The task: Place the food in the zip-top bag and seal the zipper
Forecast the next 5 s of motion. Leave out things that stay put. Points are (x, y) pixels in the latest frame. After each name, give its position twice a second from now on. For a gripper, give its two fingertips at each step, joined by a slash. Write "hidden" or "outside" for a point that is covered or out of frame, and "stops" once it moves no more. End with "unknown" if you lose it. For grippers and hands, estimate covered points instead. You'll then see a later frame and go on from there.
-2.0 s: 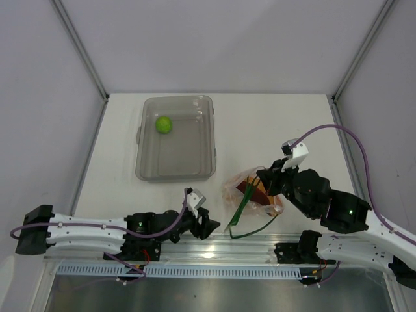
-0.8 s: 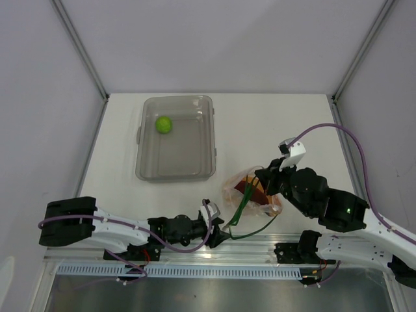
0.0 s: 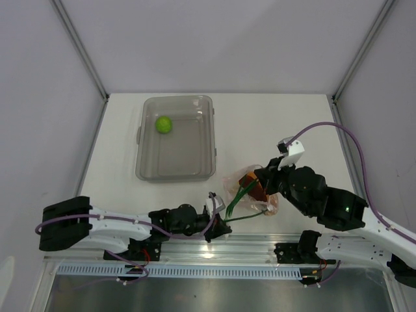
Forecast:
green onion: (239, 207) (238, 196) (232, 201) (226, 201) (216, 211) (219, 205) (224, 193) (231, 190) (235, 195) (239, 202) (242, 208)
dark red and orange meat slice: (254, 187) (249, 193) (251, 193) (249, 189) (250, 186) (246, 189) (244, 192) (245, 194) (247, 198) (251, 200) (254, 201)
small tan-orange food piece: (270, 207) (262, 211) (265, 211) (265, 208) (265, 206) (261, 209) (258, 211) (258, 213) (258, 217) (264, 218) (269, 218)
robot's left gripper: (232, 228)/(232, 228) (238, 212)/(238, 212) (232, 224)/(232, 224) (226, 224)/(226, 224) (217, 231)/(217, 231) (226, 222)/(226, 222) (225, 211)/(229, 204) (232, 199)/(241, 178) (227, 190)/(240, 187) (196, 162)/(205, 175) (234, 208)/(242, 230)
robot's right gripper: (255, 170)/(255, 170) (253, 170)/(253, 170) (253, 169)/(253, 169) (254, 167)/(254, 167) (253, 167)/(253, 167) (246, 170)/(246, 170) (245, 172)/(245, 172) (244, 172)/(244, 172) (249, 170)/(249, 170) (254, 169)/(254, 169) (254, 171)/(254, 171)

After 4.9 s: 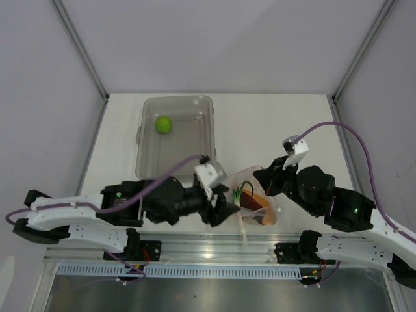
green onion: (242, 207) (243, 208) (244, 209) (245, 207) (246, 204) (248, 193) hidden hidden hidden (245, 203) (242, 205)
dark red and orange meat slice: (254, 201) (255, 201) (257, 200) (257, 200) (258, 199) (257, 201) (255, 197) (248, 201) (244, 204) (253, 195) (245, 200)
small tan-orange food piece: (268, 218) (271, 217) (273, 216) (273, 217) (273, 218) (268, 221) (263, 218) (256, 220) (258, 220) (274, 211) (265, 221)
yellow food piece: hidden hidden hidden hidden hidden hidden hidden hidden hidden (237, 194) (228, 197)
robot's left gripper: (229, 189)/(240, 207) (226, 201)/(232, 226) (245, 212)/(246, 235) (254, 226)/(253, 242) (256, 224)/(256, 225) (261, 188)/(261, 188) (257, 198)/(257, 198) (242, 178)/(252, 198) (223, 158)/(239, 186) (199, 137)/(220, 153) (179, 124)/(201, 124)

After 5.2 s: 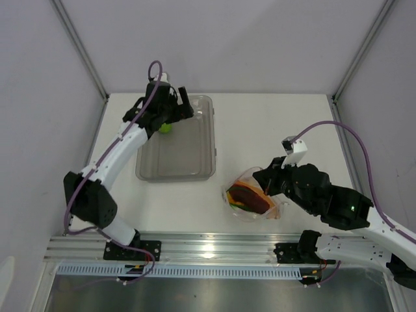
green onion: (244, 207) (240, 199) (242, 198) (242, 198) (243, 199) (245, 199) (247, 201) hidden hidden hidden hidden
round green cabbage: (163, 124) (163, 124) (163, 124) (163, 124) (163, 124) (165, 129) (181, 136) (197, 151) (217, 170) (238, 186) (245, 188)
dark red and orange meat slice: (250, 198) (248, 194) (248, 192) (246, 190) (247, 190) (248, 191) (252, 193) (249, 196) (248, 195) (250, 194) (251, 193)
robot's left gripper: (171, 117)/(192, 111) (164, 118)/(182, 107) (160, 126)/(174, 112) (160, 132)/(171, 117) (161, 135)/(169, 121) (164, 135)/(171, 122) (180, 139)/(191, 127) (190, 159)/(202, 155) (219, 180)/(227, 189) (239, 184)/(243, 200) (234, 181)/(247, 197)
robot's right gripper: (254, 173)/(254, 173) (252, 170)/(252, 170) (255, 168)/(255, 168) (257, 167)/(257, 167) (257, 167)/(257, 167) (259, 167)/(259, 167) (268, 169)/(268, 169) (260, 174)/(260, 174) (255, 174)/(255, 174) (253, 169)/(253, 169) (254, 169)/(254, 169)

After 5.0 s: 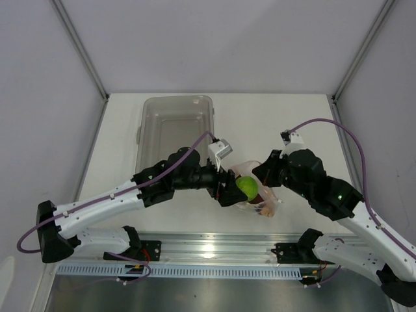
clear zip-top bag: (254, 189) (251, 189) (253, 190) (248, 187) (243, 181) (242, 183) (242, 183) (248, 174) (234, 200) (230, 195) (222, 199)
green onion: hidden hidden hidden hidden hidden hidden hidden (241, 194) (232, 214) (229, 209) (225, 212)
round green cabbage: (245, 189) (239, 187) (239, 189) (238, 185) (235, 180) (235, 181) (235, 180) (237, 184) (217, 211) (211, 202) (207, 210)
dark red and orange meat slice: (251, 193) (252, 190) (253, 192) (249, 189) (242, 184) (242, 185) (242, 185) (253, 185) (245, 211) (238, 201) (230, 201)
small tan-orange food piece: (266, 211) (268, 210) (268, 211) (262, 212) (255, 209) (253, 211) (252, 211) (272, 189) (261, 200) (257, 197) (249, 197)
yellow food piece: hidden hidden hidden hidden hidden hidden hidden hidden (211, 230) (209, 214) hidden
robot's left gripper: (234, 181)/(247, 196) (207, 156)/(225, 174) (224, 158)/(239, 180) (235, 167)/(235, 167) (236, 158)/(236, 158) (237, 158)/(237, 158) (237, 159)/(237, 159) (235, 165)/(235, 165) (213, 181)/(213, 181) (200, 180)/(200, 180) (190, 169)/(199, 190)
robot's right gripper: (254, 169)/(254, 169) (254, 171)/(254, 171) (253, 174)/(253, 174) (255, 178)/(261, 177) (263, 192)/(271, 189) (261, 202)/(269, 197) (260, 208)/(266, 204) (272, 178)/(274, 177) (271, 183)/(273, 182) (261, 179)/(263, 178) (254, 184)/(255, 183)

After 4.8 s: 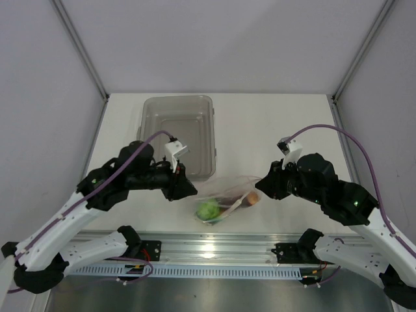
clear zip-top bag: (226, 198) (215, 201) (213, 202) (212, 201) (212, 200) (210, 200) (209, 201) (208, 198) (208, 198) (208, 200) (209, 202)
green onion: (227, 212) (221, 213) (219, 214) (218, 213) (216, 213) (216, 213) (216, 214) (213, 212) stops
round green cabbage: (209, 211) (203, 209) stops
small tan-orange food piece: (252, 198) (245, 196) (244, 196) (243, 195) (243, 195) (242, 194) (241, 195) (239, 193) (240, 195) (241, 198) (242, 201)
robot's left gripper: (194, 187)/(197, 191) (214, 155)/(218, 184) (235, 173)/(237, 203) (228, 188)/(228, 188) (222, 187)/(222, 187) (223, 194)/(223, 194) (218, 178)/(222, 197) (225, 170)/(229, 191) (231, 178)/(232, 181) (232, 185)/(233, 187) (233, 166)/(235, 179)
robot's right gripper: (257, 184)/(259, 183) (247, 187)/(249, 186) (244, 186)/(245, 185) (241, 181)/(242, 179) (242, 184)/(245, 180) (236, 177)/(236, 177) (235, 179)/(235, 179) (235, 176)/(235, 176) (235, 181)/(235, 181) stops

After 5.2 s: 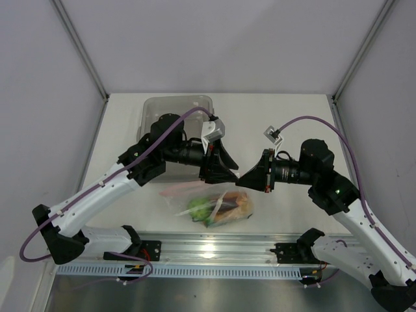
clear zip-top bag: (209, 203) (209, 203) (209, 203) (209, 204) (208, 214) (208, 212) (207, 212) (209, 208) (208, 210) stops
green onion: (212, 214) (212, 214) (212, 215) (213, 215) (215, 222) (212, 223) (211, 222) (216, 219) (216, 219) (211, 221) (211, 221)
round green cabbage: (200, 209) (200, 209) (200, 209) (200, 211) (200, 218) (200, 217) (198, 216) (201, 216) (201, 216) (199, 214) (199, 214)
dark red and orange meat slice: (228, 207) (228, 207) (228, 208) (228, 209) (227, 212) (227, 215) (226, 215) (227, 209) (226, 208) (226, 216) (226, 217)
small tan-orange food piece: (242, 201) (242, 201) (243, 201) (243, 202) (242, 207) (241, 213) (240, 212) (243, 202) (241, 200) (241, 214) (241, 216)
robot's left gripper: (238, 168)/(239, 179) (239, 173)/(239, 181) (239, 176)/(239, 176) (238, 176)/(238, 176) (226, 186)/(226, 186) (228, 187)/(228, 187) (228, 186)/(228, 186) (226, 180)/(226, 180) (216, 189)/(216, 189) (216, 194)/(216, 194) (216, 194)/(216, 194)
robot's right gripper: (236, 182)/(236, 182) (236, 182)/(236, 182) (236, 182)/(236, 182) (237, 181)/(237, 181) (238, 178)/(238, 178) (232, 193)/(233, 188) (224, 197)/(224, 197) (230, 184)/(230, 184) (230, 184)/(230, 184) (227, 191)/(228, 188) (225, 193)/(225, 191)

